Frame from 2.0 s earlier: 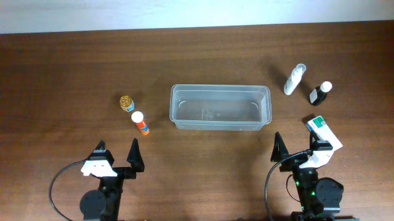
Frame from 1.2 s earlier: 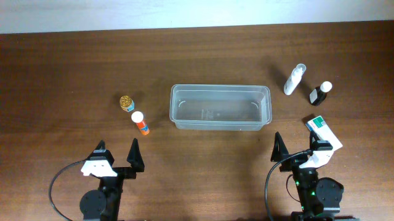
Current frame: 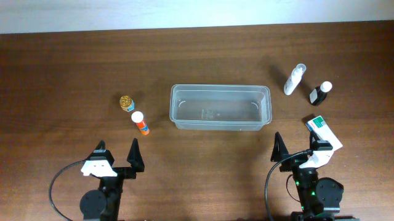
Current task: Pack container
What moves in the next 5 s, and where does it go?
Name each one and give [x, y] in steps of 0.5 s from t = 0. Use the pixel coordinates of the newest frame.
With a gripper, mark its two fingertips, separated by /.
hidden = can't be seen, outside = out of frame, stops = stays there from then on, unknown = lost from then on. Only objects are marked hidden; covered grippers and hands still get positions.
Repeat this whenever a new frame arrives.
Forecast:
robot's right gripper: [278, 133]/[308, 133] [274, 134]/[302, 132] [262, 143]/[286, 128] [295, 117]/[331, 120] [293, 106]/[327, 112] [285, 113]/[316, 120] [274, 86]/[301, 91] [281, 68]/[310, 72] [283, 66]/[312, 71] [284, 68]/[312, 73] [288, 67]/[309, 72]

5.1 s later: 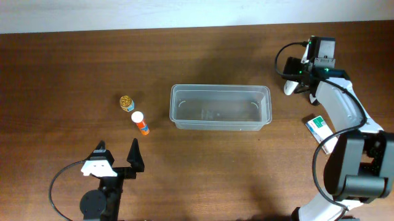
white spray bottle: [294, 79] [294, 79] [294, 79] [294, 79] [295, 80] [296, 82] [288, 86] [275, 92] [258, 102] stops
robot's right gripper: [288, 68]/[308, 72] [292, 71]/[306, 74] [295, 71]/[304, 73] [295, 68]/[304, 70] [297, 68]/[303, 70] [298, 71]/[303, 73] [305, 64]/[311, 65] [270, 80]/[276, 80] [256, 86]/[262, 86] stops

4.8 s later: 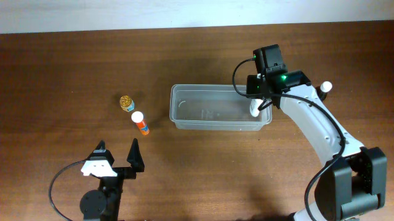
robot's right gripper: [256, 87]/[262, 87] [254, 88]/[260, 88] [253, 87]/[261, 87] [257, 65]/[272, 66] [308, 61]/[331, 64] [332, 74]/[357, 80] [317, 78]/[341, 81] [320, 84]/[343, 87] [315, 87]/[336, 90] [308, 86]/[329, 88] [309, 89]/[324, 90]

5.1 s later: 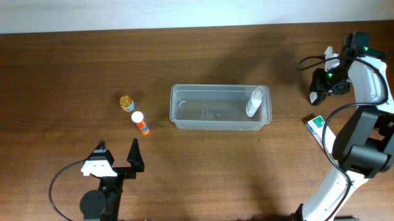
dark bottle with white cap: [320, 94] [320, 94] [321, 90] [313, 82] [295, 74] [263, 89] [244, 97] [241, 100] stops
robot's right gripper: [311, 89]/[323, 90] [316, 90]/[323, 91] [320, 89]/[324, 90] [322, 74]/[326, 75] [298, 68]/[303, 69] [261, 91]/[266, 90] [238, 96]/[243, 95] [237, 95]/[242, 95] [236, 99]/[242, 99] [238, 98]/[244, 99] [239, 97]/[247, 98]

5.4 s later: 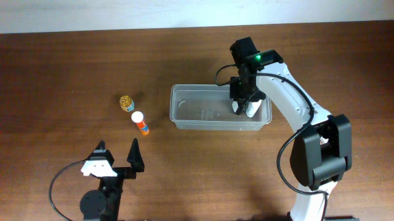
robot's right gripper: [239, 97]/[247, 98] [241, 97]/[247, 97] [241, 97]/[249, 97] [243, 82]/[253, 82] [257, 73]/[293, 71] [291, 110]/[327, 111] [321, 102]/[356, 112] [333, 113]/[347, 142] [346, 116]/[343, 144] [343, 121]/[330, 144] [343, 124]/[329, 147]

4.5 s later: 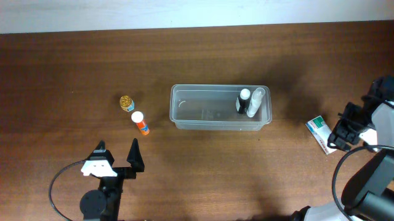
robot's right gripper: [343, 121]/[330, 144] [343, 124]/[329, 147] [338, 125]/[324, 146] [330, 125]/[316, 144] [332, 127]/[318, 146] [330, 129]/[316, 147] [329, 132]/[319, 145] [331, 135]/[323, 145] [333, 136]/[327, 146] [328, 133]/[322, 144] [326, 134]/[322, 142]

